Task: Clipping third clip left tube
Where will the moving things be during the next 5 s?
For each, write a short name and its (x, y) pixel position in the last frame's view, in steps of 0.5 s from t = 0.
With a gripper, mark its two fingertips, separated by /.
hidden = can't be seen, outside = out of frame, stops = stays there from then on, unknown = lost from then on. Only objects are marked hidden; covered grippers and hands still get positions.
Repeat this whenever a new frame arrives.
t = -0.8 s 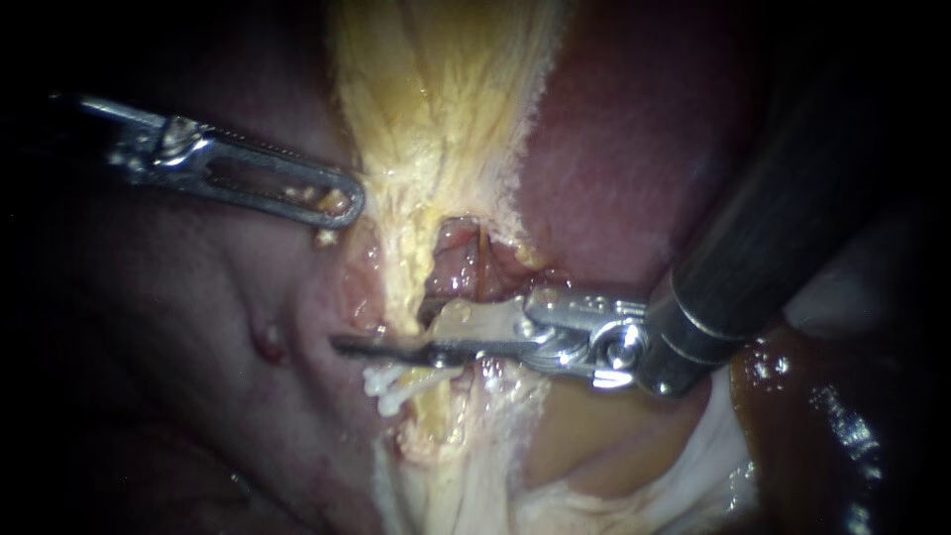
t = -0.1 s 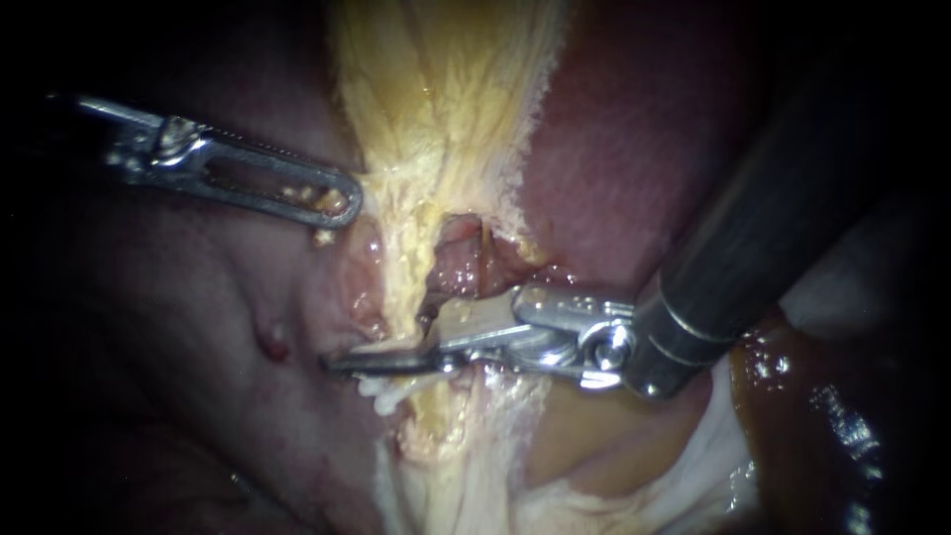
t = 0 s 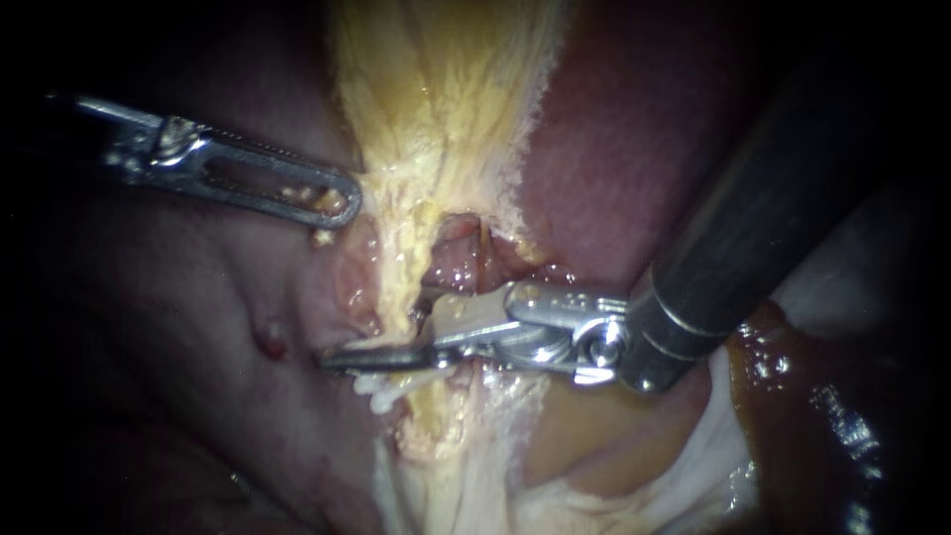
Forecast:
white surgical clip: (386, 336) (409, 327) (430, 325) (436, 337) (420, 346) (404, 355) (380, 352) (379, 337) (387, 325) stops
yellowish cystic duct tube: (407, 324) (417, 325) (427, 326) (429, 327) (420, 328) (412, 330) (402, 328) (405, 321) (414, 317) stops
right gripper: (321, 360)/(382, 312) (350, 361)/(396, 298) (378, 370)/(405, 290) (392, 392)/(398, 301) (379, 403)/(375, 317) (365, 414)/(352, 332) (339, 410)/(323, 332) (334, 392)/(320, 316) (342, 380)/(329, 303) stops

